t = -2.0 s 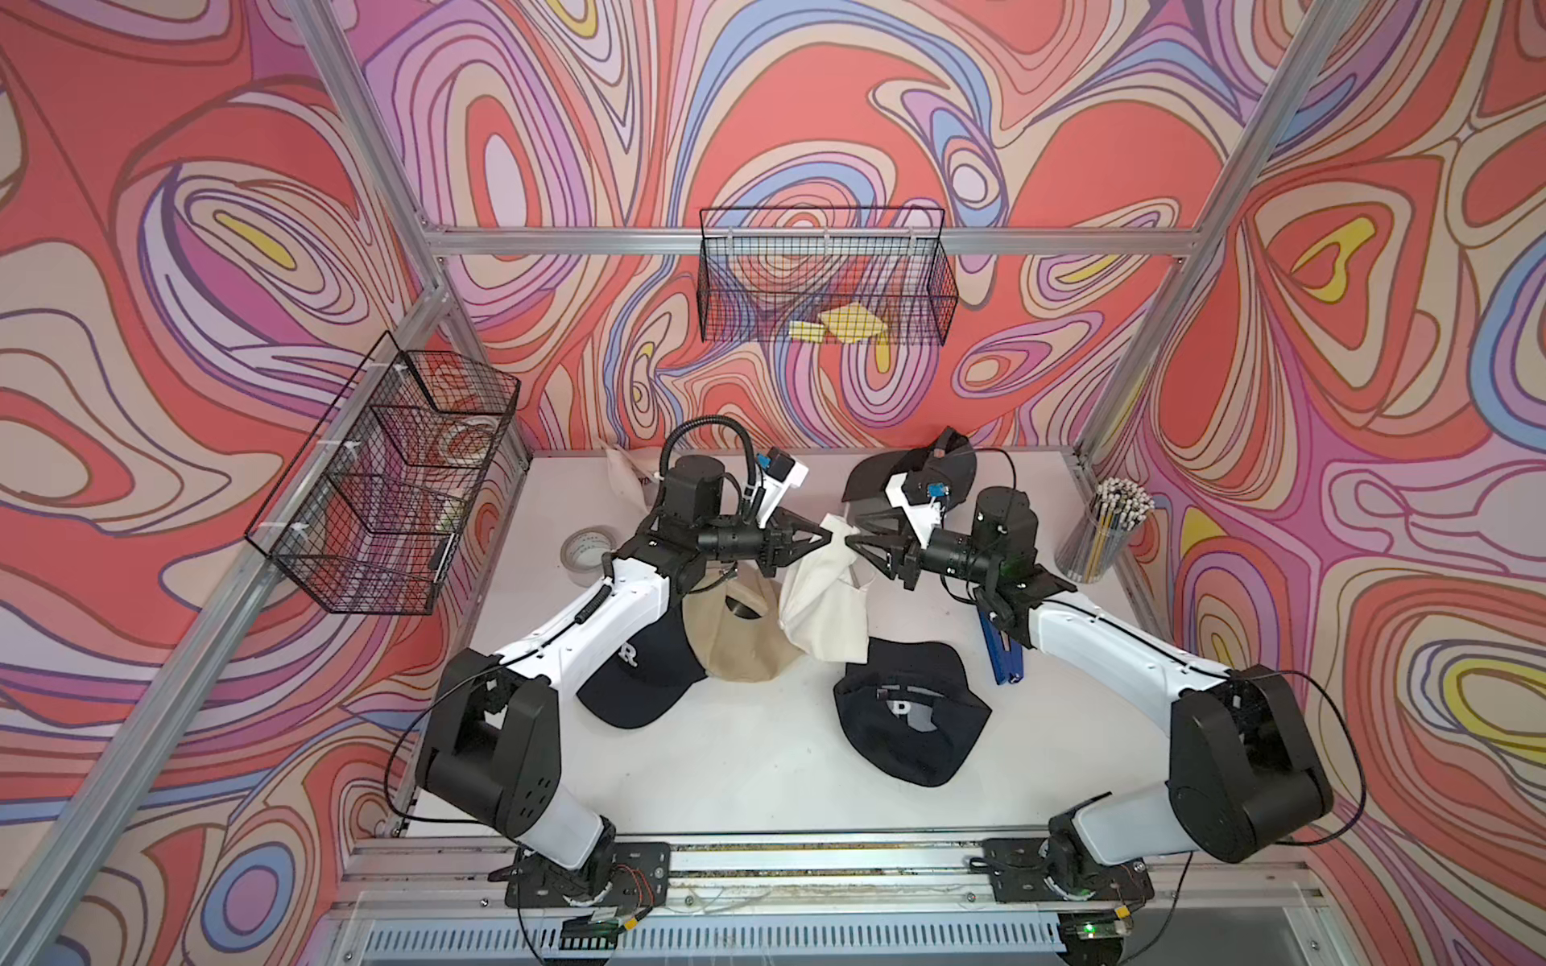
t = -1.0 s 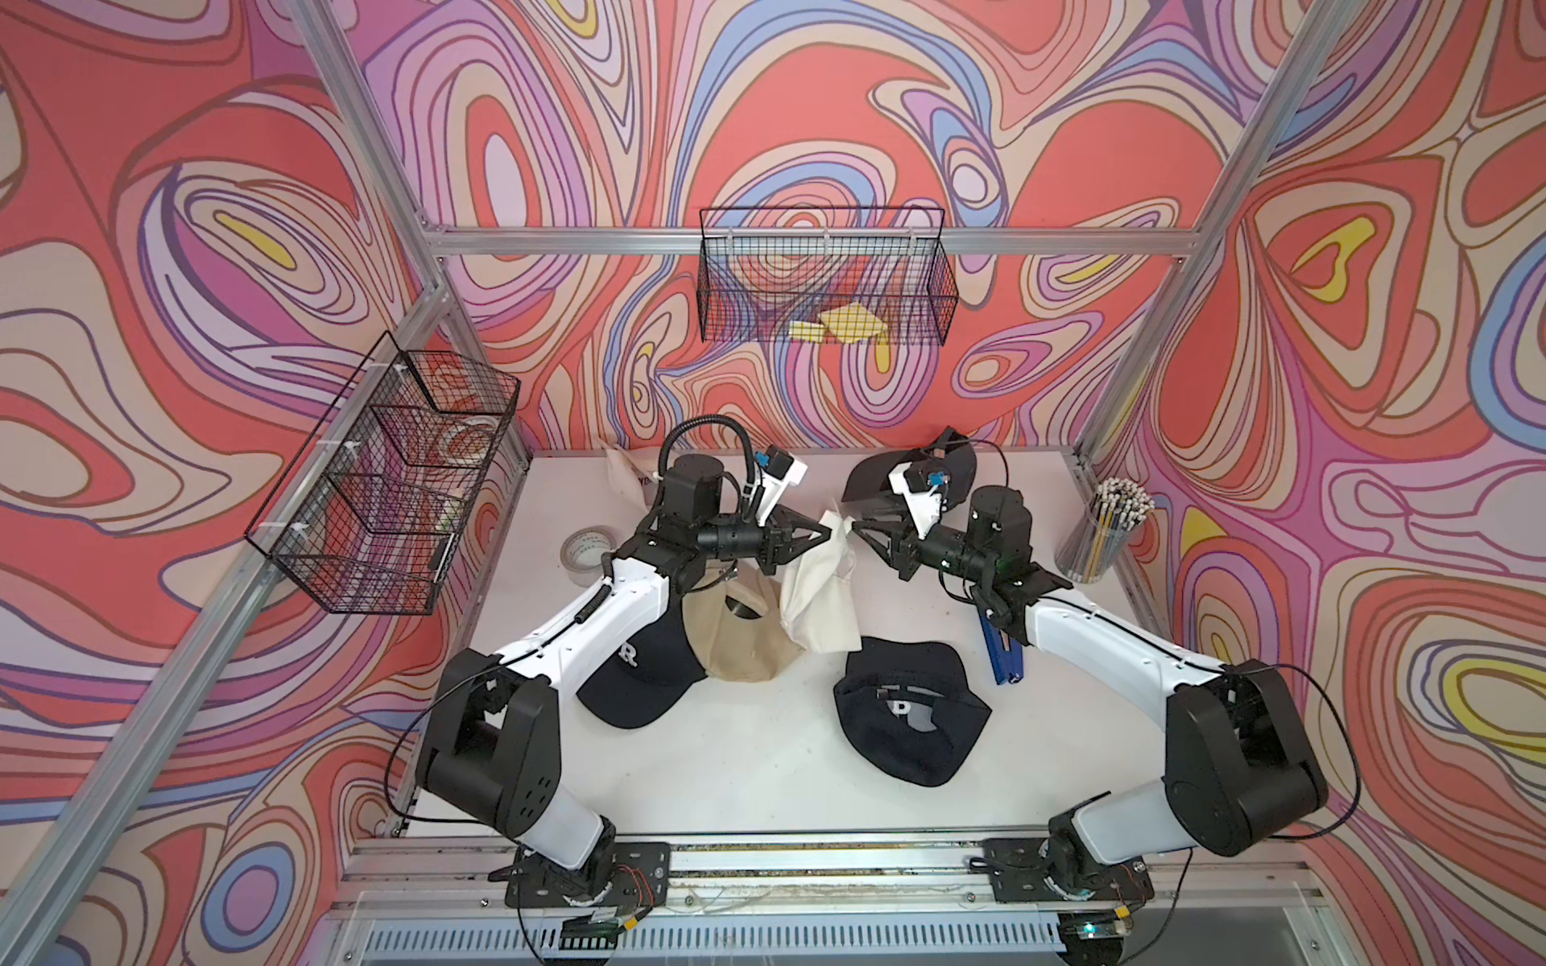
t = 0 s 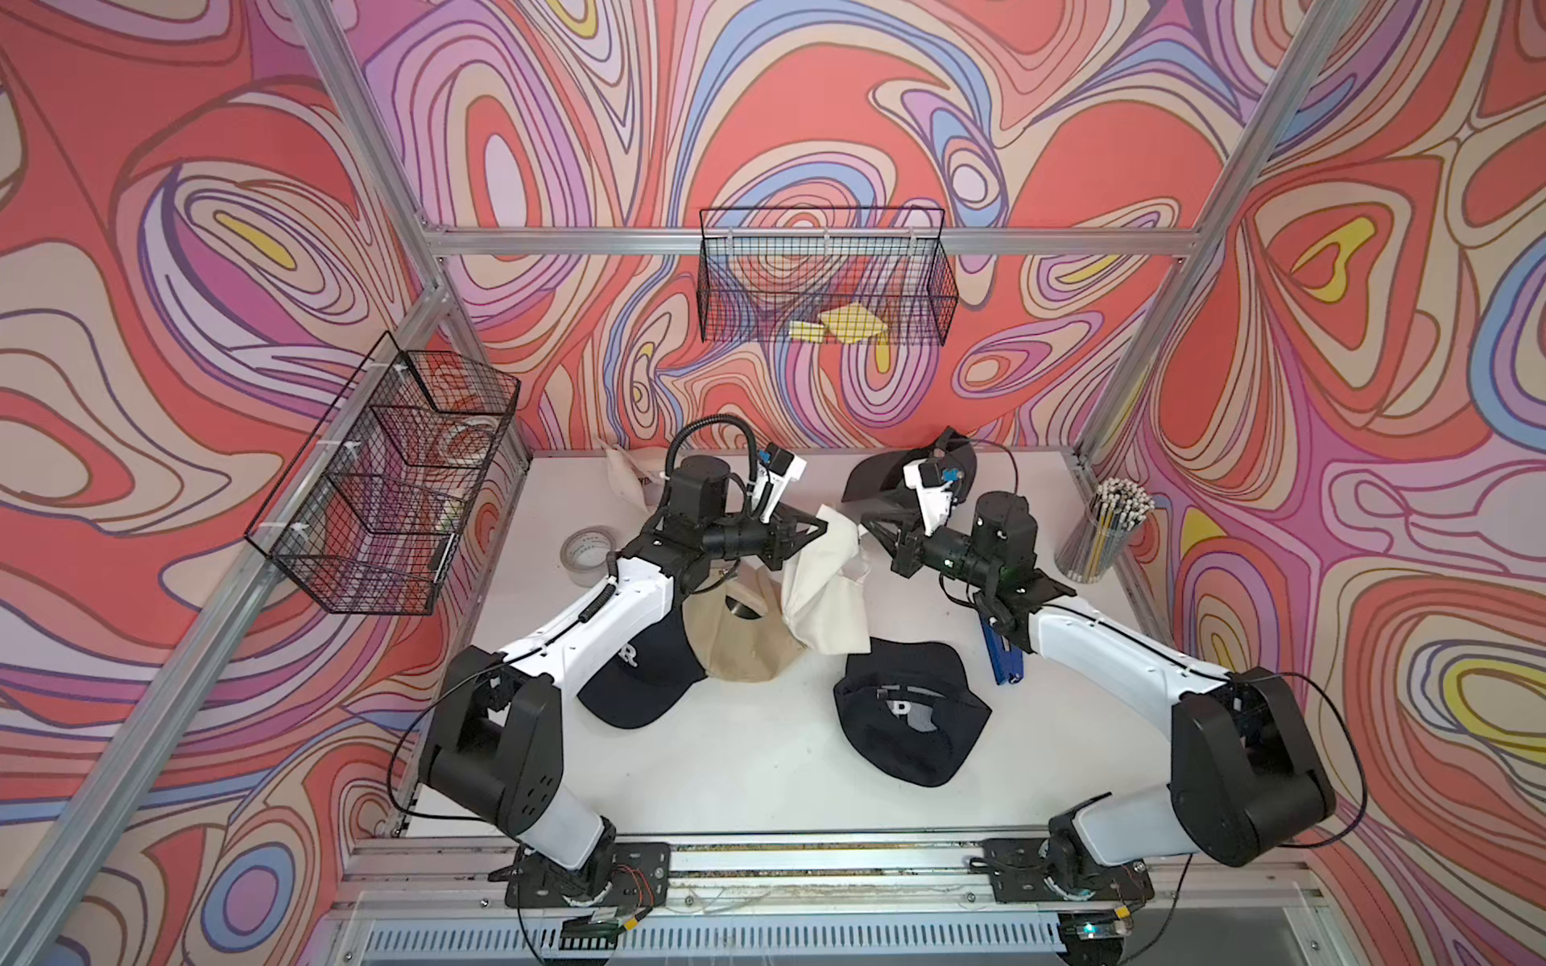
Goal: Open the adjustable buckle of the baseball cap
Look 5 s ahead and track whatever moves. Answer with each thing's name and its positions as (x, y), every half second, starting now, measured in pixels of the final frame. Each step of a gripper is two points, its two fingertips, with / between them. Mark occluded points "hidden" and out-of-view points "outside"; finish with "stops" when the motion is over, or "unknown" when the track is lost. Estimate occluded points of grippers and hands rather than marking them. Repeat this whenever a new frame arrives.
cream baseball cap: (824, 587) (804, 570) (819, 575) (828, 576) (832, 581) (839, 584) (841, 583) (847, 581) (855, 579) (865, 578) (869, 586)
robot's left gripper: (825, 525)/(826, 526) (810, 516)/(812, 517) (817, 516)/(819, 517) (827, 515)/(828, 516) (835, 523)/(836, 524) (843, 528)/(843, 528) (845, 528)/(846, 528) (850, 523)/(851, 524) (847, 524)/(849, 525) (842, 518)/(852, 528) (837, 525)/(855, 545)
robot's right gripper: (864, 517)/(865, 517) (874, 516)/(899, 505) (877, 540)/(900, 527) (870, 551)/(886, 543) (882, 554)/(891, 546) (882, 559)/(884, 548) (884, 559)/(884, 549) (885, 559)/(884, 552) (897, 553)/(897, 552) (901, 543)/(902, 543) (889, 546)/(889, 545)

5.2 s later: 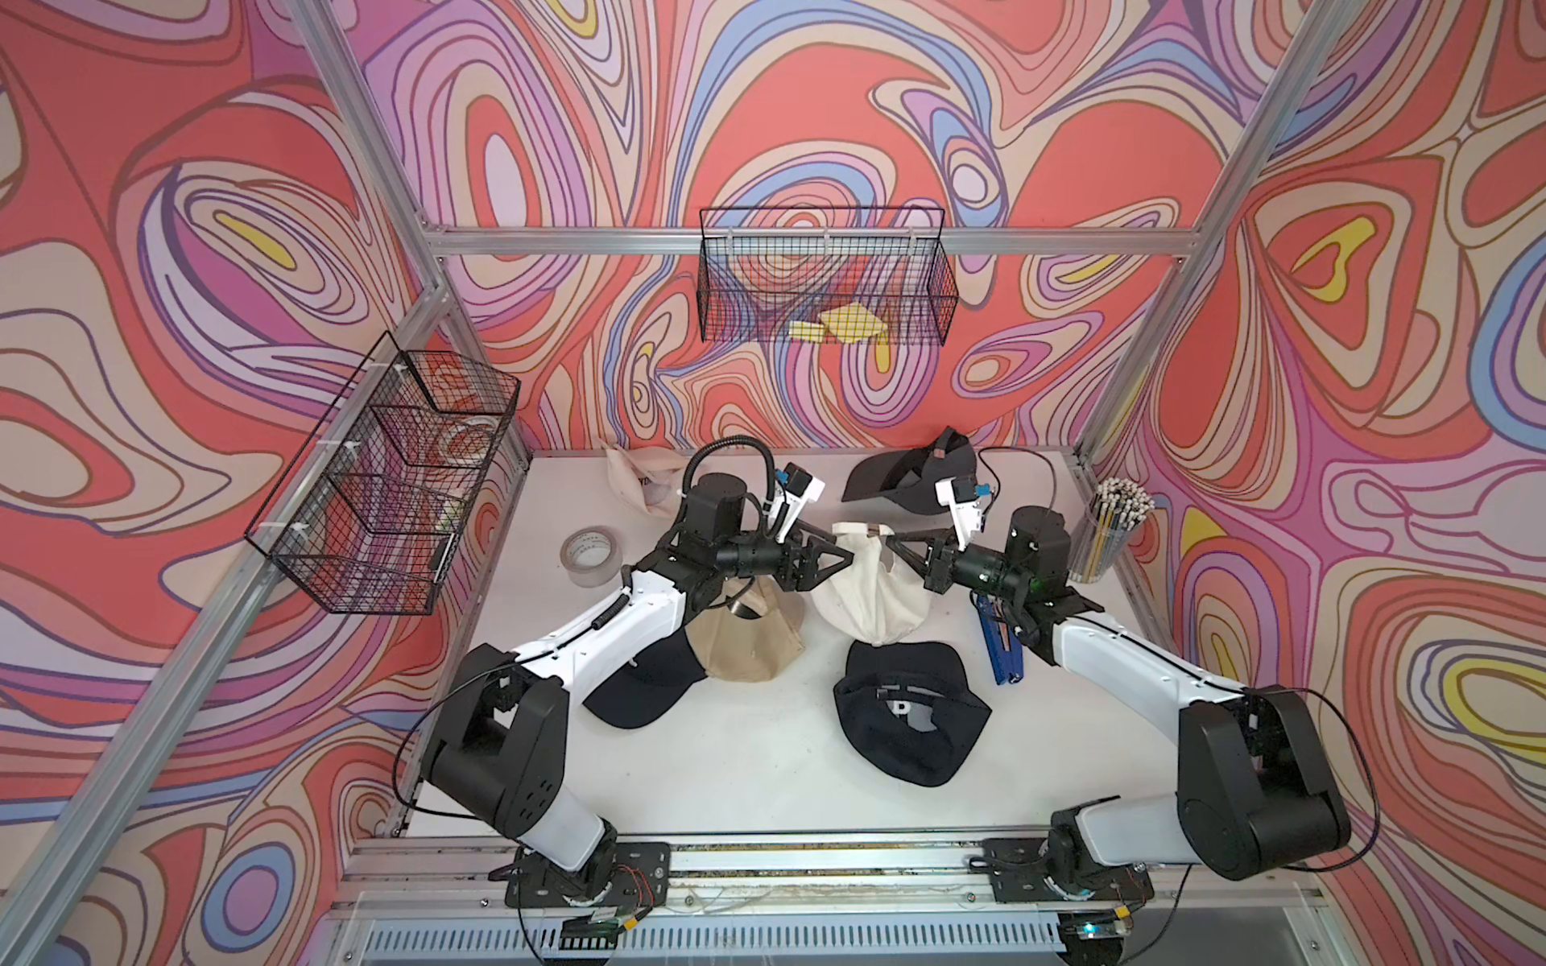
cream baseball cap: (870, 589) (858, 575) (848, 570) (844, 574) (841, 577) (831, 582) (819, 582) (811, 573) (786, 557) (751, 539) (736, 547)
robot's left gripper: (837, 541)/(853, 559) (842, 545)/(864, 565) (815, 522)/(842, 538) (817, 520)/(841, 534) (816, 517)/(840, 532) (828, 521)/(836, 526) (835, 519)/(837, 520) (836, 499)/(837, 500) (819, 488)/(821, 489) (744, 468)/(746, 468) (710, 466)/(756, 477)
robot's right gripper: (888, 540)/(889, 539) (867, 525)/(868, 525) (856, 522)/(856, 522) (844, 526)/(844, 526) (842, 527)/(843, 526) (836, 532)/(837, 531) (838, 540)/(839, 539) (848, 554)/(849, 554) (839, 560)/(874, 544) (851, 549)/(890, 536) (911, 514)/(957, 523)

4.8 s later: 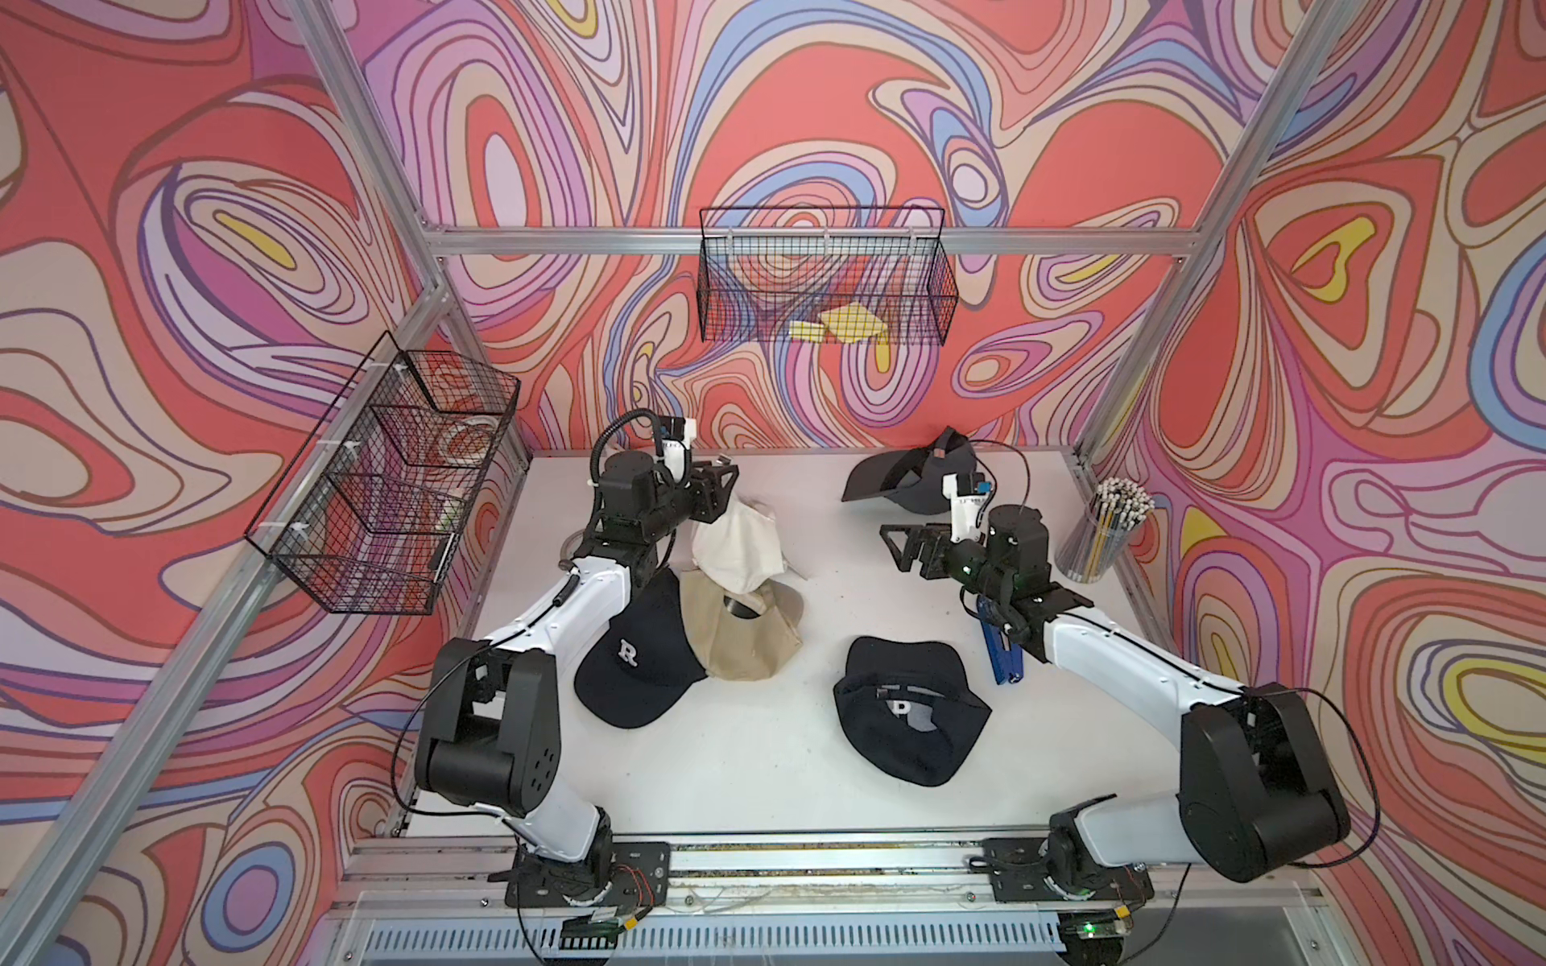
dark grey baseball cap: (918, 473) (918, 473) (918, 473) (914, 477) (909, 480) (904, 488) (894, 510) (885, 533) (876, 554) stops
robot's left gripper: (714, 465)/(739, 470) (713, 481)/(758, 493) (713, 492)/(756, 502) (717, 499)/(758, 510) (719, 503)/(757, 514) (720, 503)/(756, 512) (726, 490)/(765, 504) (748, 482)/(779, 508) (810, 481)/(838, 533) (813, 489)/(840, 542) (832, 500)/(853, 554)
robot's right gripper: (884, 529)/(926, 528) (927, 486)/(974, 500) (940, 465)/(983, 491) (929, 461)/(975, 487) (928, 476)/(957, 489) (944, 502)/(945, 503) (929, 501)/(930, 501) (914, 514)/(915, 513) (908, 519)/(908, 518) (903, 528)/(903, 527) (896, 524)/(896, 523)

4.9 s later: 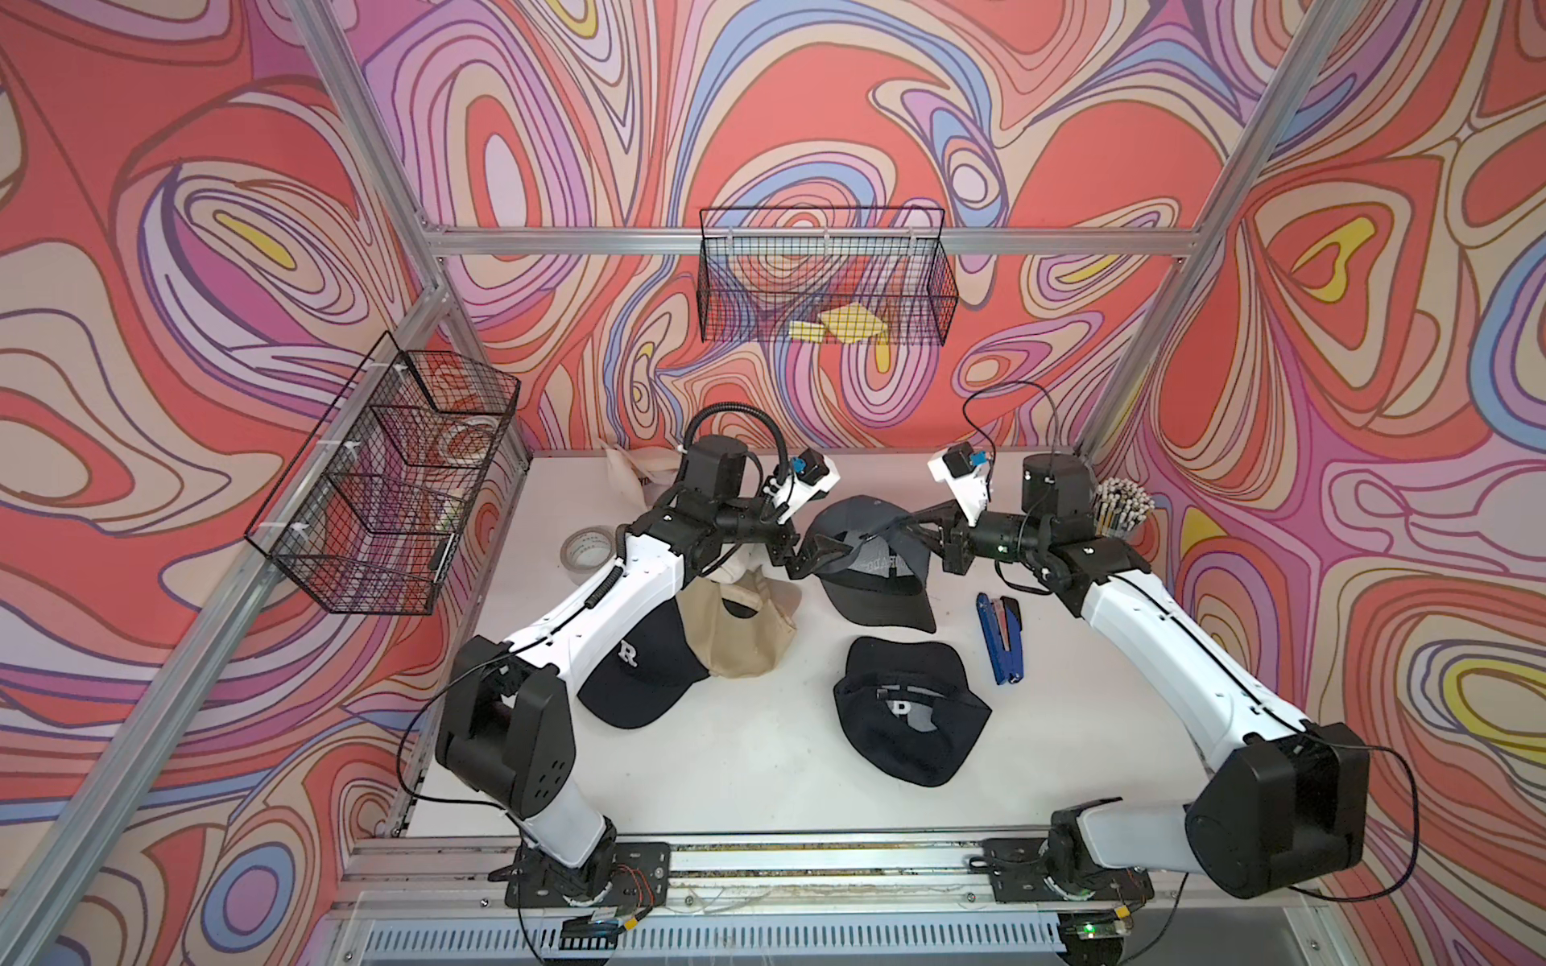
dark grey baseball cap: (872, 560) (872, 560) (874, 555) (872, 558) (850, 540) (834, 522) (845, 519) (851, 523) (849, 531) (835, 548) (824, 544)
robot's left gripper: (828, 495)/(851, 549) (835, 497)/(859, 546) (835, 500)/(863, 545) (833, 508)/(856, 542) (844, 526)/(845, 528) (834, 513)/(835, 514) (836, 509)/(837, 510) (849, 517)/(850, 518) (849, 517)/(850, 519) (822, 499)/(845, 524) (817, 473)/(841, 516)
robot's right gripper: (898, 524)/(899, 523) (893, 520)/(894, 519) (896, 518)/(896, 517) (890, 524)/(891, 523) (868, 495)/(869, 493) (869, 484)/(886, 467) (881, 479)/(889, 470) (859, 489)/(863, 488) stops

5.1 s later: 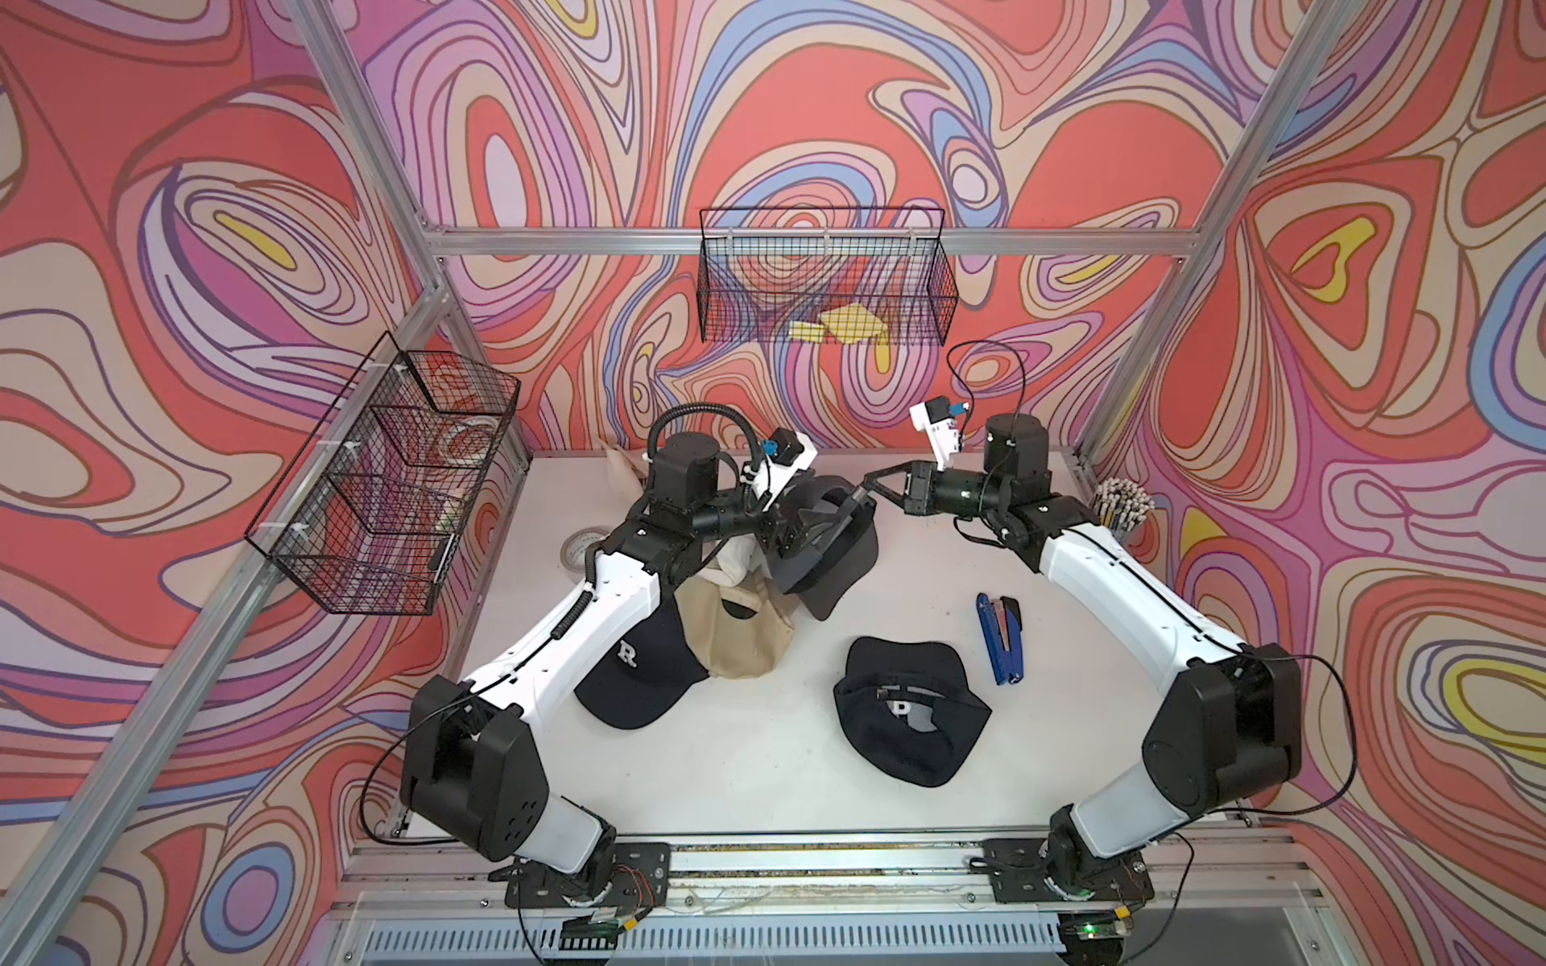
robot's left gripper: (815, 474)/(840, 517) (840, 487)/(861, 527) (840, 485)/(861, 518) (837, 487)/(851, 507) (842, 482)/(852, 495) (822, 497)/(850, 529) (812, 488)/(838, 515) (819, 487)/(841, 512) (839, 495)/(840, 496) stops
robot's right gripper: (866, 479)/(866, 479) (864, 476)/(864, 476) (854, 480)/(854, 480) (848, 483)/(849, 483) (848, 479)/(848, 479) (851, 476)/(852, 476) (853, 476)/(853, 476) (853, 477)/(854, 477) (849, 478)/(861, 484) (895, 488)/(920, 483) (871, 520)/(904, 492)

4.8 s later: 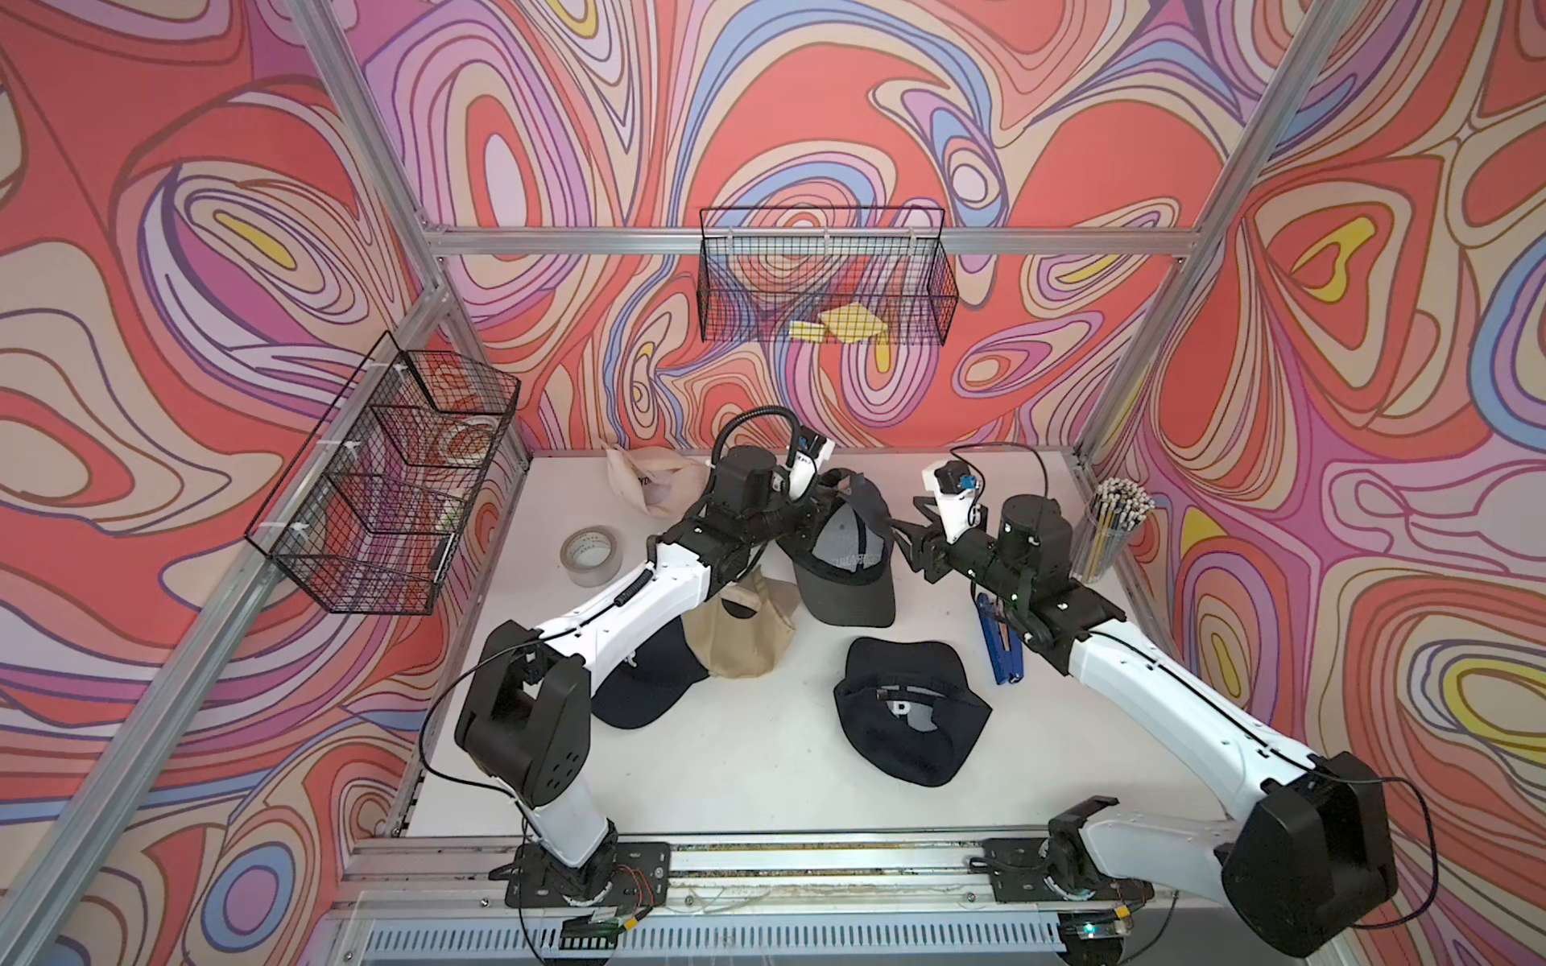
dark grey baseball cap: (843, 551) (846, 560) (845, 560) (843, 557) (843, 557) (845, 560) (865, 531) (920, 512) (935, 514) stops
robot's left gripper: (836, 494)/(837, 495) (836, 501)/(837, 502) (836, 500)/(838, 501) (839, 502)/(841, 503) (841, 503)/(843, 504) (845, 510)/(846, 511) (829, 516)/(840, 523) (791, 516)/(827, 534) (811, 572)/(844, 591) (831, 637)/(865, 655) (826, 681)/(862, 691)
robot's right gripper: (885, 521)/(913, 502) (852, 524)/(877, 497) (845, 517)/(862, 499) (844, 506)/(855, 494) (849, 500)/(850, 499) (862, 491)/(863, 490) (895, 456)/(896, 455) (941, 445)/(966, 445) (932, 490)/(989, 495) (941, 545)/(997, 554) (944, 567)/(999, 574)

